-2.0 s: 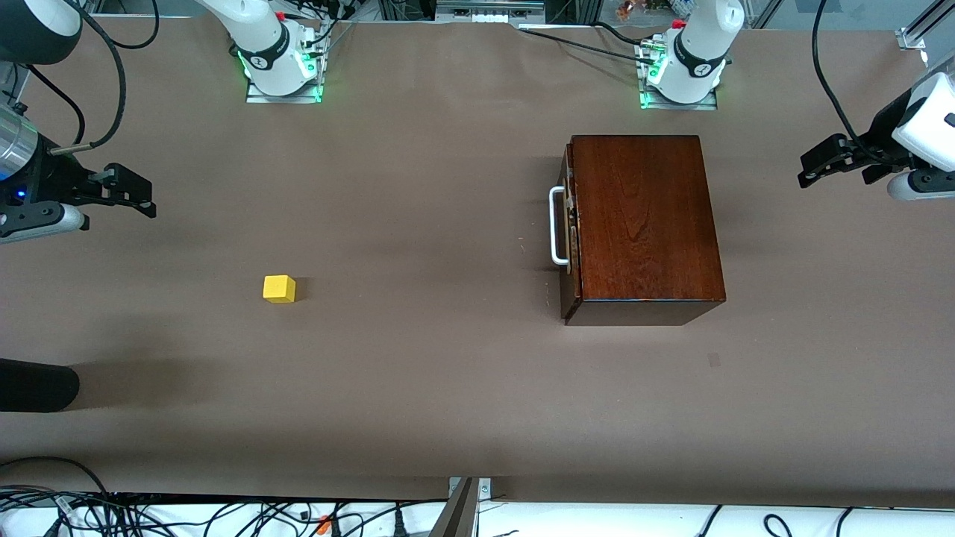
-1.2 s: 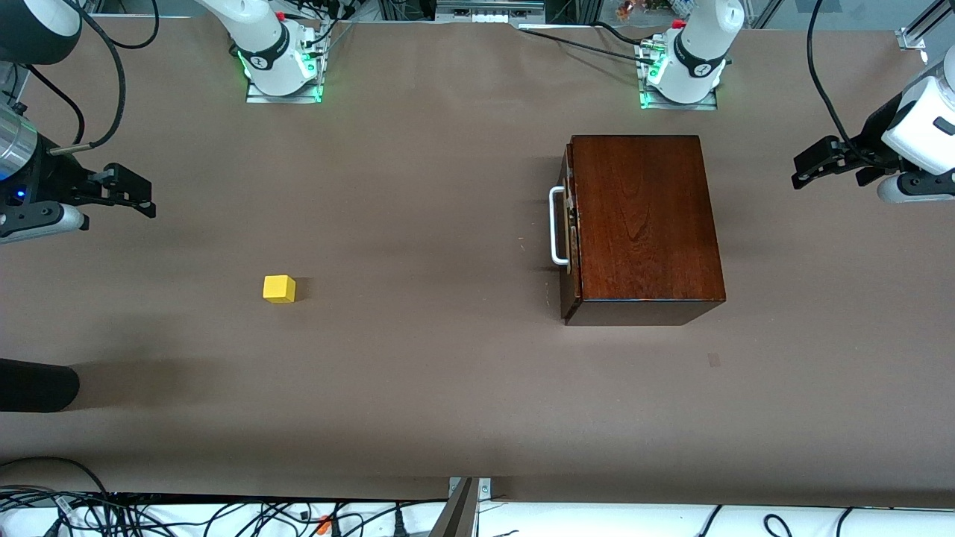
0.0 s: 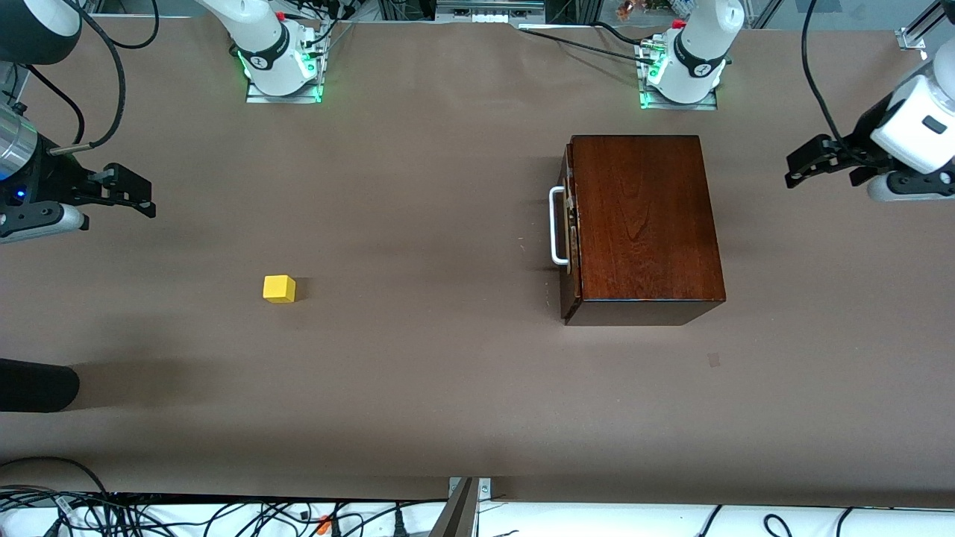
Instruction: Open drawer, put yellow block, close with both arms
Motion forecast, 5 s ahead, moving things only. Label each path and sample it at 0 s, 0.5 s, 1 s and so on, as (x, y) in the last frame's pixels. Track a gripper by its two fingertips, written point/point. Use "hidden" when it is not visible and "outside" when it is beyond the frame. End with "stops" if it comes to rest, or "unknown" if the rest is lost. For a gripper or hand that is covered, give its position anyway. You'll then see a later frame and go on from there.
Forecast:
wooden drawer with white handle: (627, 227) (627, 227) (627, 227) (627, 227) (627, 227) (627, 227) (627, 227) (621, 227) (604, 227) (598, 227) (595, 227)
robot's left gripper: (788, 181)/(848, 179) (695, 185)/(752, 188) (561, 220)/(610, 221) (502, 219)/(545, 215) (515, 231)/(557, 226) (519, 232)/(559, 227) (518, 232)/(558, 228) (510, 226)/(550, 221) (491, 225)/(531, 221) (481, 225)/(522, 221) (480, 224)/(521, 221)
robot's right gripper: (90, 224)/(151, 213) (90, 224)/(151, 213) (89, 224)/(150, 213) (89, 224)/(151, 213) (90, 224)/(151, 213) (90, 226)/(151, 215) (118, 249)/(176, 237) (146, 287)/(196, 276) (186, 298)/(233, 288) (226, 291)/(269, 287) (239, 289)/(279, 287)

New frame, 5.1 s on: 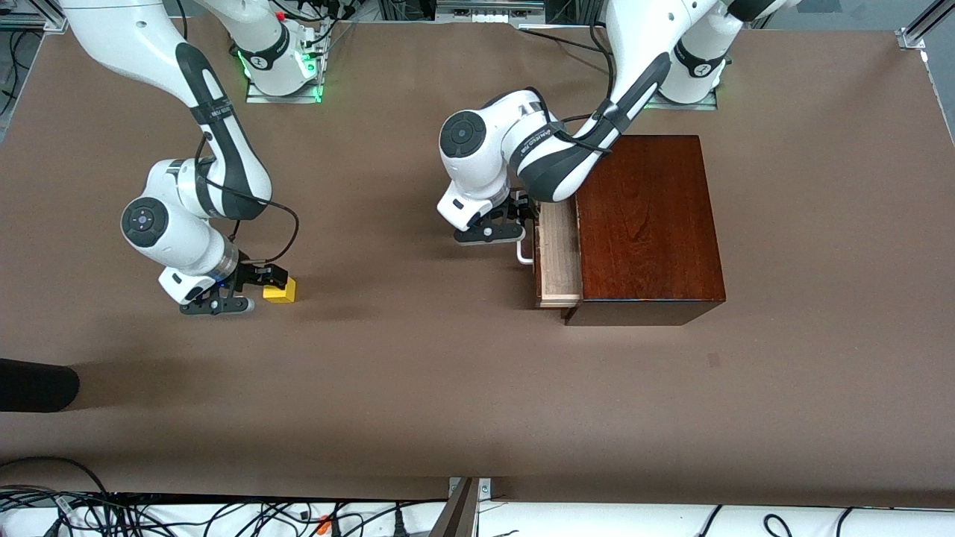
yellow block: (279, 289) (279, 289) (279, 289) (281, 289) (294, 282) (316, 269) (406, 230) (506, 183) (545, 180) (550, 189) (554, 197)
robot's left gripper: (479, 224)/(520, 221) (481, 220)/(523, 215) (509, 193)/(558, 190) (614, 190)/(676, 187) (759, 193)/(827, 198) (824, 206)/(882, 208) (825, 199)/(887, 202) (830, 194)/(893, 197) (838, 192)/(902, 194) (824, 199)/(887, 202) (821, 202)/(883, 205)
robot's right gripper: (241, 288)/(281, 286) (250, 284)/(288, 283) (259, 284)/(294, 283) (266, 285)/(292, 284) (267, 289)/(289, 287) (293, 272)/(317, 265) (391, 230)/(413, 213) (497, 188)/(511, 169) (537, 187)/(546, 167) (544, 197)/(549, 176) (553, 205)/(553, 184)

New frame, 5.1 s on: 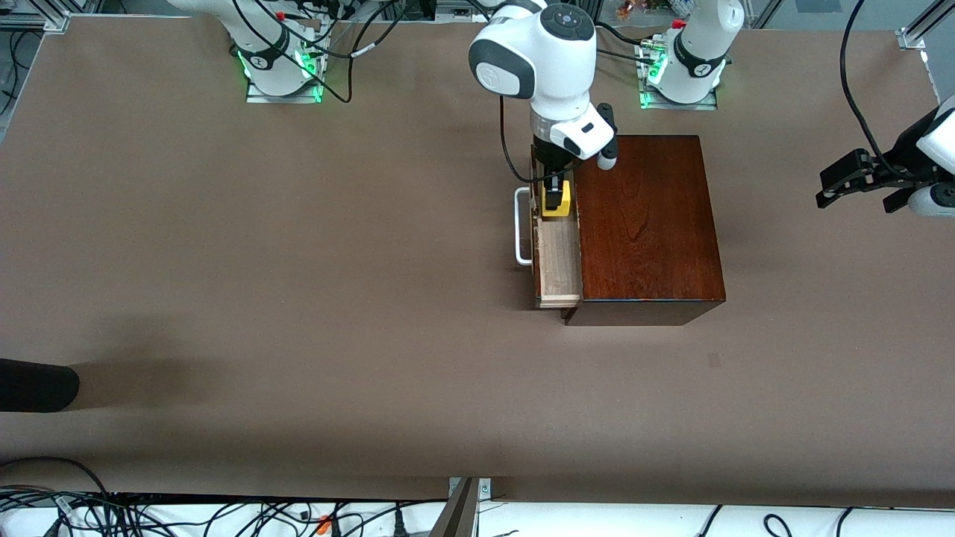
robot's left gripper: (821, 202)/(883, 206) (821, 202)/(883, 206) (821, 202)/(883, 206) (821, 202)/(883, 206) (819, 203)/(882, 207) (814, 205)/(876, 210) (785, 203)/(846, 215) (682, 201)/(724, 238) (552, 193)/(572, 239) (485, 186)/(484, 226) (508, 191)/(507, 230)
robot's right gripper: (552, 208)/(551, 187) (549, 213)/(548, 192) (551, 214)/(550, 193) (551, 217)/(549, 196) (550, 221)/(548, 200) (547, 219)/(547, 183) (522, 205)/(536, 164) (351, 208)/(395, 168) (215, 215)/(279, 185) (167, 214)/(233, 189) (90, 187)/(146, 179)

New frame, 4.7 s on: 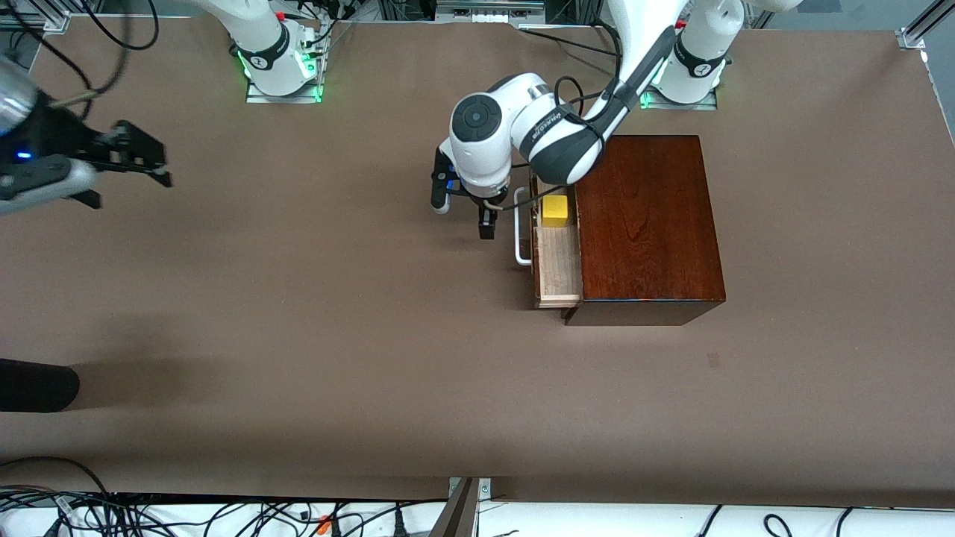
yellow block: (555, 210) (557, 210) (571, 211) (577, 212) hidden hidden hidden hidden hidden hidden hidden
wooden drawer with white handle: (592, 227) (595, 227) (608, 227) (617, 227) (621, 227) stops
robot's left gripper: (492, 192)/(489, 231) (515, 191)/(513, 230) (530, 192)/(527, 232) (543, 191)/(540, 232) (546, 192)/(544, 232) (547, 192)/(545, 232) (549, 192)/(547, 233) (550, 192)/(548, 233) (550, 192)/(548, 233) (545, 197)/(548, 241) (565, 183)/(588, 230)
robot's right gripper: (106, 203)/(172, 183) (109, 182)/(163, 177) (107, 174)/(164, 169) (103, 165)/(161, 162) (92, 168)/(153, 167) (106, 172)/(167, 170) (108, 168)/(169, 166) (107, 167)/(169, 164) stops

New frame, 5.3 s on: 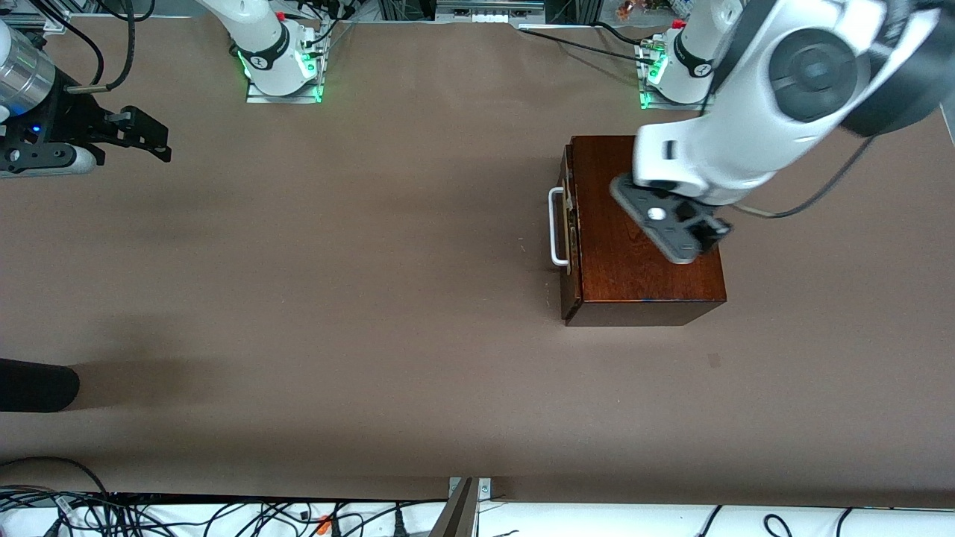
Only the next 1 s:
robot's left gripper: (639, 196)/(679, 240) (734, 220)/(796, 244) (789, 214)/(851, 220)

